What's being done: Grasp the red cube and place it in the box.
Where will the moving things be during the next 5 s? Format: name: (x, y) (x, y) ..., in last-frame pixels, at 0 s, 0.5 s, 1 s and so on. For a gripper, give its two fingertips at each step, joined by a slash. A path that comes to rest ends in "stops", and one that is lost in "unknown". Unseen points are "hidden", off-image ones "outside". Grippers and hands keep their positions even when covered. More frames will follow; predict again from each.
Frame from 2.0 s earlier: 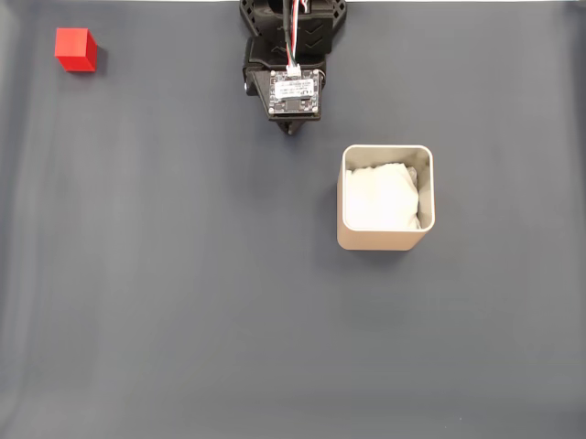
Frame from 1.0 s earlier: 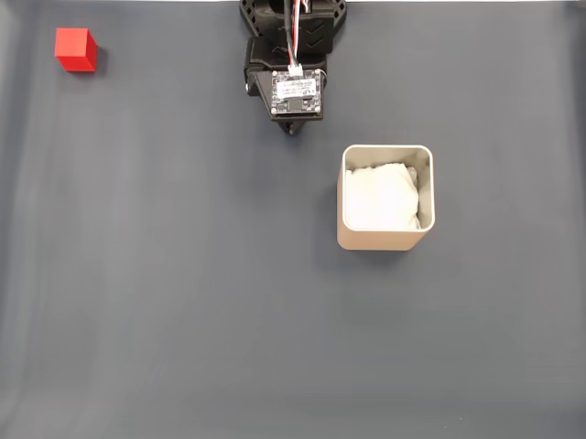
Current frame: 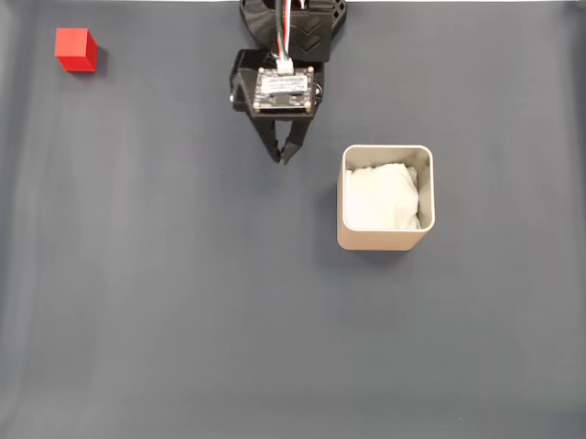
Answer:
black robot gripper: (277, 162)/(285, 164) (208, 166)/(215, 170) (98, 130)/(104, 136) (55, 71)/(58, 76) (47, 34)/(49, 38) (49, 14)/(50, 18) (67, 14)/(72, 27) (67, 11)/(70, 46) (57, 12)/(55, 62) (55, 17)/(52, 72) (55, 21)/(50, 79)

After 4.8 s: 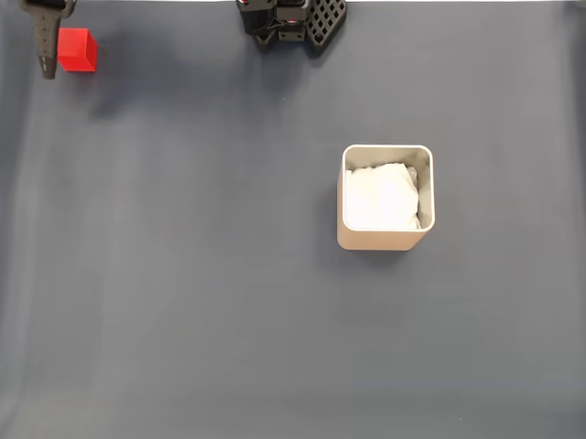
red cube: (76, 49) (76, 49) (76, 49) (76, 49) (77, 48) (79, 43) (84, 48) (89, 73) (79, 120) (127, 169) (203, 194)
black robot gripper: (54, 20)/(49, 78) (56, 21)/(52, 80) (58, 23)/(54, 82) (62, 24)/(58, 85) (66, 25)/(64, 77) (70, 25)/(72, 63) (76, 33)/(82, 67) (81, 58)/(92, 91) (71, 108)/(90, 139) (112, 163)/(148, 184) (181, 191)/(230, 202)

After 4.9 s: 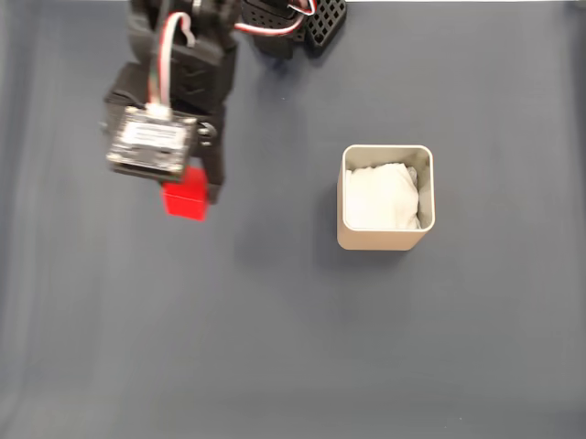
red cube: (186, 192) (263, 194) (322, 189) (362, 187) (382, 185) (392, 182) (394, 181) (387, 192) (383, 198) stops
black robot gripper: (164, 189)/(212, 202) (240, 194)/(289, 195) (300, 194)/(347, 183) (342, 195)/(385, 177) (362, 195)/(405, 173) (374, 193)/(415, 170) (375, 191)/(419, 166) (364, 193)/(422, 157) (355, 197)/(411, 163) (348, 204)/(381, 189) (292, 203)/(304, 201)

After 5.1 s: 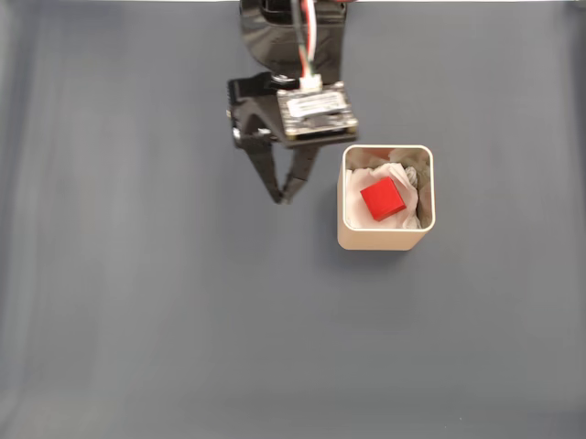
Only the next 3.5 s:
black robot gripper: (278, 202)/(287, 202) (274, 183)/(282, 183) (269, 164)/(277, 164) (271, 149)/(278, 149) (282, 139)/(287, 139) (284, 135)/(288, 135) stops

